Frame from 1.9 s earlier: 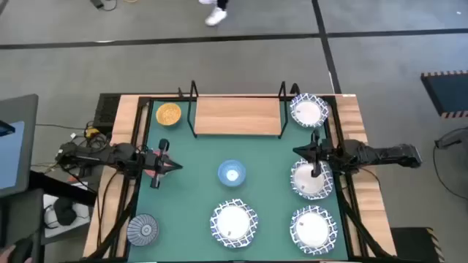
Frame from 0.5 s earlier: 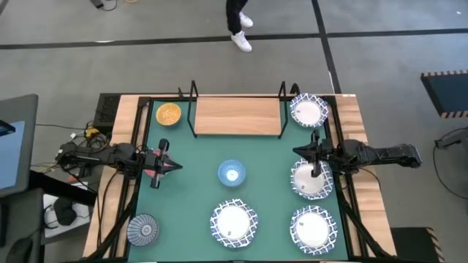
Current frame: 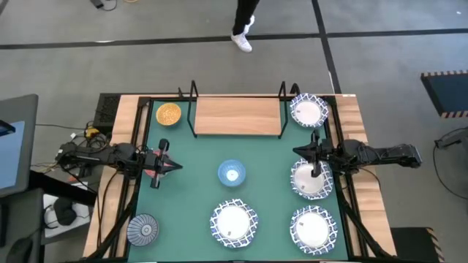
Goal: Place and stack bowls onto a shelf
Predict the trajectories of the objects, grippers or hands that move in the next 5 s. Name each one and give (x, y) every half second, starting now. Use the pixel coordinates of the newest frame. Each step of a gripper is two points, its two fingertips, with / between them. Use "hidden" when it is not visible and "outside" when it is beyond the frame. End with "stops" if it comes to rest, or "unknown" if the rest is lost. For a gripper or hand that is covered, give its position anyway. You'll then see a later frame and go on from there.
blue-patterned white plate: (309, 110) (309, 110) (309, 110) (309, 110) (309, 110) (309, 110) (310, 111) (311, 112) (310, 106) (309, 100) (307, 95)
robot's left gripper: (182, 168)/(182, 168) (183, 160)/(183, 160) (183, 152)/(183, 152) (184, 149)/(184, 149) (183, 143)/(184, 149) (180, 137)/(182, 142) stops
robot's right gripper: (293, 151)/(293, 150) (294, 147)/(294, 146) (296, 133)/(296, 133) (304, 113)/(304, 113) (316, 109)/(319, 110) (320, 119)/(330, 121) (319, 122)/(326, 124) (322, 124)/(324, 125) (325, 114)/(326, 114) (327, 101)/(328, 102) (321, 104)/(322, 104)

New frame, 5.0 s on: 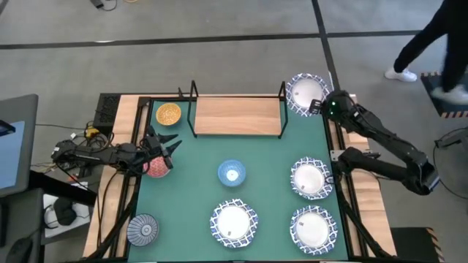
blue-patterned white plate: (307, 95) (300, 104) (286, 79) (255, 100) (249, 114) (258, 114) (263, 113) (262, 108) stops
robot's right gripper: (321, 104)/(322, 104) (316, 112)/(317, 112) (299, 90)/(300, 90) (272, 104)/(273, 104) (266, 112)/(268, 112) (271, 111)/(274, 110) (252, 115)/(257, 111) (242, 129)/(245, 125) (264, 150)/(267, 146) (286, 178)/(290, 174) (291, 179)/(298, 175)

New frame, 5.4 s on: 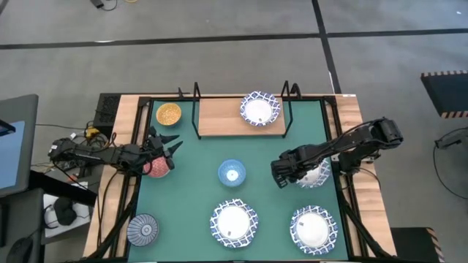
blue-patterned white plate: (310, 169) (289, 175) (262, 122) (261, 114) (260, 108) stops
blue-patterned white plate: (314, 230) (314, 230) (314, 230) (314, 230) (314, 230) (314, 230) (314, 230) (314, 230) (313, 230) (305, 223) (295, 213)
robot's right gripper: (293, 177)/(295, 176) (276, 185)/(276, 185) (255, 138)/(255, 138) (256, 115)/(256, 115) (257, 116)/(260, 113) (271, 149)/(275, 143) (301, 194)/(303, 189) (310, 208)/(311, 205) (307, 211)/(308, 207) (305, 210)/(308, 203) (301, 209)/(301, 206)

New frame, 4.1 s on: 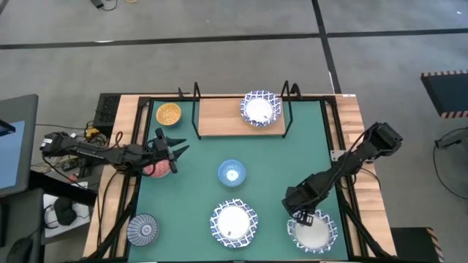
blue-patterned white plate: (312, 230) (303, 221) (293, 211) (281, 197) (258, 163) (242, 132) (238, 113) (242, 103) (255, 95) (260, 101) (261, 108)
robot's left gripper: (187, 140)/(189, 146) (187, 141)/(189, 146) (187, 141)/(189, 146) (188, 143)/(190, 148) (189, 144)/(192, 152) (194, 145)/(196, 154) (212, 115)/(218, 124) (222, 103)/(227, 109) (206, 104)/(209, 109) stops
robot's right gripper: (308, 211)/(308, 207) (306, 211)/(308, 203) (298, 206)/(299, 206) (282, 181)/(282, 180) (263, 153)/(263, 152) (257, 123)/(258, 122) (254, 108)/(255, 108) (253, 108)/(254, 107) (265, 85)/(266, 85) (274, 89)/(275, 88) (269, 96)/(270, 93)

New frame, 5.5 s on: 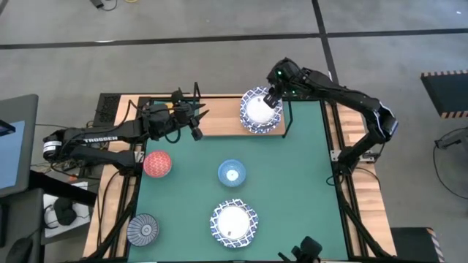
blue-patterned white plate: (261, 109) (261, 110) (263, 113) (264, 116) stops
robot's left gripper: (205, 104)/(208, 109) (205, 104)/(208, 109) (204, 103)/(207, 108) (204, 102)/(207, 107) (204, 103)/(206, 108) (204, 108)/(206, 113) (212, 126)/(212, 132) (214, 146)/(213, 154) stops
robot's right gripper: (269, 91)/(274, 85) (258, 99)/(261, 96) (256, 110)/(257, 108) (255, 117)/(256, 115) (253, 113)/(255, 111) (245, 127)/(246, 125) (246, 165)/(247, 162) (249, 199)/(253, 191) (249, 208)/(251, 200) (247, 210)/(250, 202) (252, 201)/(252, 199)

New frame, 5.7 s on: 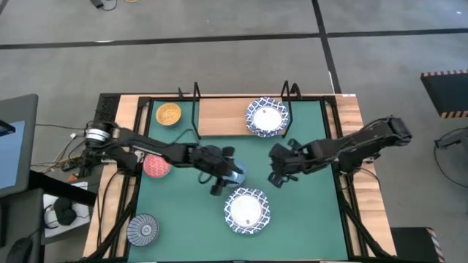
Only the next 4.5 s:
blue-patterned white plate: (247, 210) (247, 210) (246, 211) (244, 210) (247, 196) (250, 170) (248, 155) (246, 149) stops
robot's left gripper: (242, 173)/(239, 183) (252, 185)/(249, 193) (253, 189)/(251, 195) (250, 193)/(250, 193) (254, 173)/(254, 173) (244, 147)/(244, 147) (240, 133)/(240, 133) stops
robot's right gripper: (271, 165)/(274, 160) (275, 165)/(279, 159) (275, 165)/(278, 159) (275, 163)/(279, 158) (276, 161)/(280, 155) (265, 161)/(271, 151) (263, 146)/(269, 137) (255, 146)/(261, 136) (249, 143)/(254, 134) (248, 140)/(251, 130)

